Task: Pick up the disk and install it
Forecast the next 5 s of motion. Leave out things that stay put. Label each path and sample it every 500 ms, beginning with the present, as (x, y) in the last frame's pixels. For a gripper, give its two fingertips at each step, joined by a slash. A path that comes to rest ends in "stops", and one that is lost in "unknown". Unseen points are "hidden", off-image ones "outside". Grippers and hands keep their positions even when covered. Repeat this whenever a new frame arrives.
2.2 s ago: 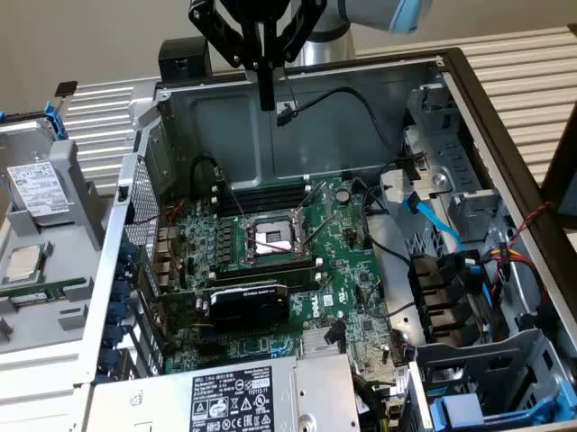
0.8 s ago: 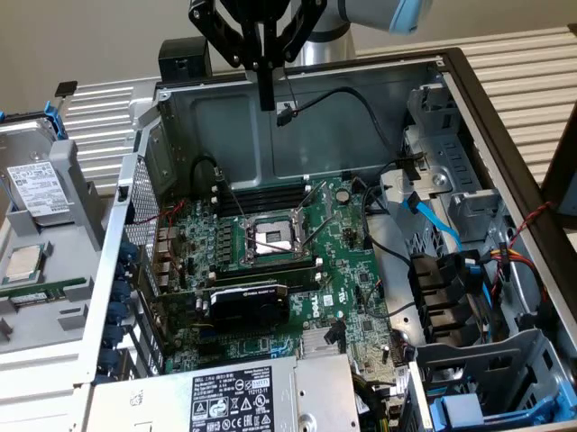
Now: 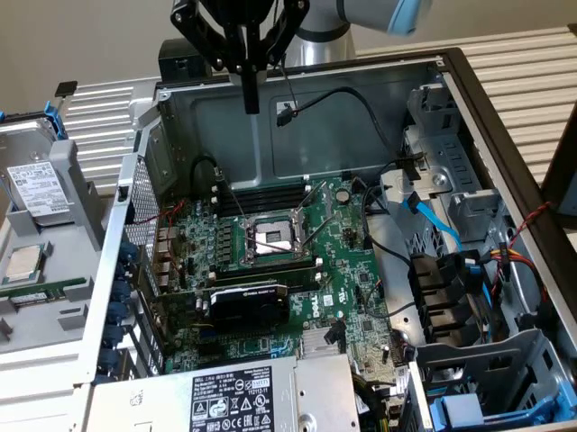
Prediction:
black robot gripper: (249, 112)/(256, 112) (234, 112)/(241, 112) (218, 112)/(225, 111) (203, 111)/(210, 111) (188, 111)/(194, 110) (182, 103)/(188, 102) (172, 98)/(179, 97) (157, 100)/(164, 99) (146, 100)/(152, 99) (136, 99)/(142, 98) (126, 97)/(132, 97)

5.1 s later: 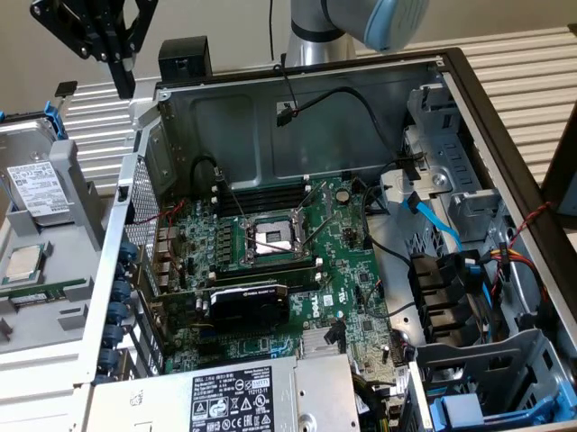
black robot gripper: (124, 97)/(130, 96) (118, 98)/(124, 97) (103, 101)/(110, 100) (87, 104)/(95, 103) (76, 101)/(83, 100) (64, 98)/(71, 97) (52, 95)/(59, 95) (40, 92)/(47, 91) (25, 92)/(32, 90) (8, 94)/(15, 93) outside

